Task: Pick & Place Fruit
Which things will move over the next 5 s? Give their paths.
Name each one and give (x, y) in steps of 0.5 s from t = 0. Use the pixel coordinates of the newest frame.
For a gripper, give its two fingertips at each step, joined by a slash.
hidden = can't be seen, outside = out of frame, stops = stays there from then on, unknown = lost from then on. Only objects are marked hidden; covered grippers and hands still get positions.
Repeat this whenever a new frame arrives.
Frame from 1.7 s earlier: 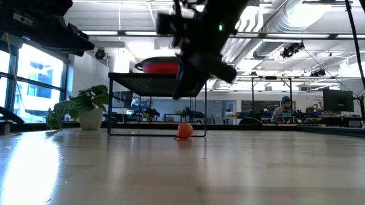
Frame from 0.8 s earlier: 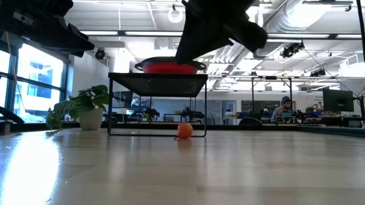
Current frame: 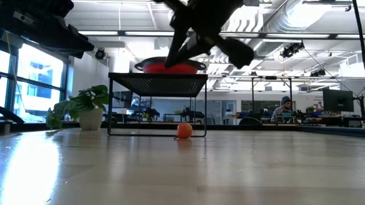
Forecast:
small red-orange fruit: (185, 130) (185, 130) (185, 130) (185, 130) (185, 130) (185, 130) (185, 130) (185, 130) (185, 130) (185, 130) (179, 124)
robot's left gripper: (92, 46)/(92, 46) (90, 52)/(89, 52) stops
robot's right gripper: (167, 65)/(167, 65) (128, 28)/(128, 28) (168, 82)/(168, 82) (179, 93)/(179, 93) (188, 114)/(188, 114) (178, 120)/(190, 122) (167, 119)/(194, 123) (175, 125)/(199, 128) (175, 131)/(197, 135) (174, 131)/(195, 135) (178, 132)/(190, 134)

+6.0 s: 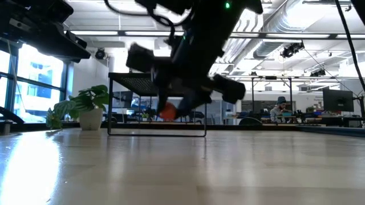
small red-orange fruit: (168, 112) (151, 62) (158, 31) (175, 38) hidden hidden hidden hidden hidden hidden hidden
robot's left gripper: (89, 55)/(88, 54) (89, 55)/(88, 54) (89, 55)/(88, 54) (89, 55)/(88, 55) (89, 55)/(88, 55) (89, 55)/(88, 55) (89, 55)/(88, 55) (89, 55)/(88, 55) (89, 55)/(88, 54) (89, 55)/(88, 54) (86, 46)/(85, 46)
robot's right gripper: (161, 114)/(174, 117) (141, 66)/(152, 73) (151, 18)/(159, 25) (170, 41)/(176, 44) (173, 48)/(180, 51) (173, 40)/(183, 45) (179, 41)/(179, 41) (168, 45)/(168, 45) (216, 0)/(216, 0) outside (245, 7)/(245, 7)

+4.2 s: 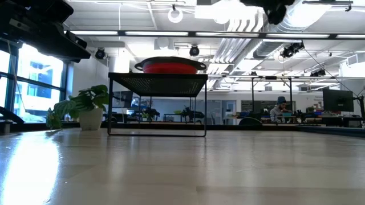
robot's left gripper: (89, 55)/(88, 54) (90, 52)/(90, 52) (80, 38)/(80, 38) (70, 28)/(70, 28) (78, 37)/(78, 37) (80, 46)/(80, 46) (81, 47)/(80, 47) stops
robot's right gripper: outside (243, 2)/(243, 2) (245, 8)/(245, 8) (245, 10)/(245, 10) (246, 12)/(246, 12) (247, 17)/(247, 17) (260, 10)/(260, 10) outside (295, 1)/(295, 1) (297, 8)/(297, 8) (292, 24)/(292, 24)

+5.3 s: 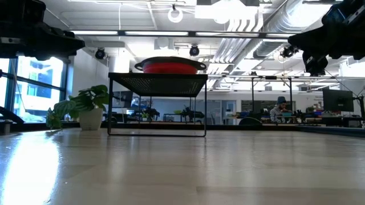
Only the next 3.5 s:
robot's right gripper: (289, 40)/(289, 40) (288, 47)/(288, 47) stops

